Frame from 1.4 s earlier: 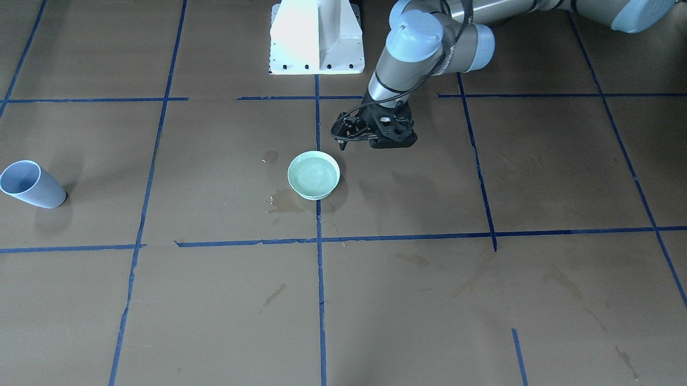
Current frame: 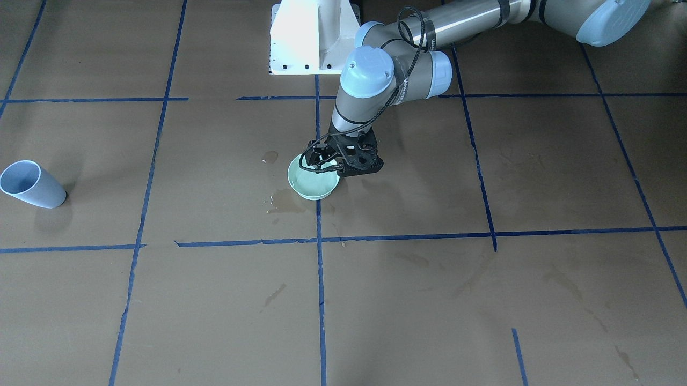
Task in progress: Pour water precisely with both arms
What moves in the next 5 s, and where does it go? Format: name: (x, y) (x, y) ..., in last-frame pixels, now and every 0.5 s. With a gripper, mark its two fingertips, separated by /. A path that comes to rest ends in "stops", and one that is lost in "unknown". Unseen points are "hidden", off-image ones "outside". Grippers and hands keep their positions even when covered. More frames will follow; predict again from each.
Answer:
pale green bowl: (313, 175) (313, 175) (313, 175) (313, 175) (312, 175) (310, 176) (353, 169) (400, 161) (449, 158) (499, 156) (541, 154)
robot's left gripper: (353, 166)/(318, 171) (352, 167)/(321, 171) (347, 169)/(327, 172) (343, 171)/(328, 173) (337, 174)/(334, 174) (335, 175)/(334, 175) (368, 171)/(367, 171) (417, 163)/(416, 163) (474, 158)/(474, 158) (531, 157)/(530, 156) (564, 161)/(563, 161)

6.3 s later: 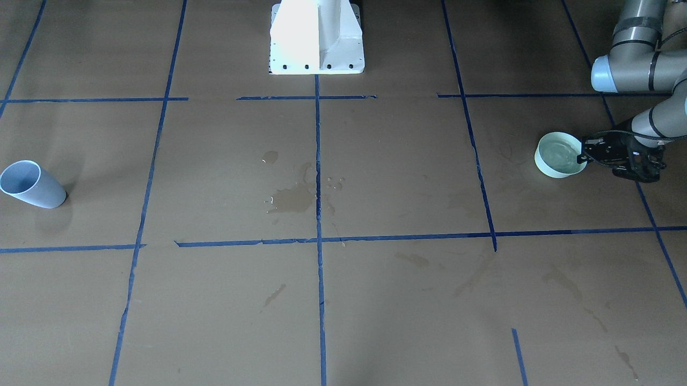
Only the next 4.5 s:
robot's left gripper: (579, 160)/(577, 160) (592, 163)/(581, 161) (647, 168)/(617, 162) outside/(686, 154) outside outside outside outside outside/(686, 107) outside/(681, 107)

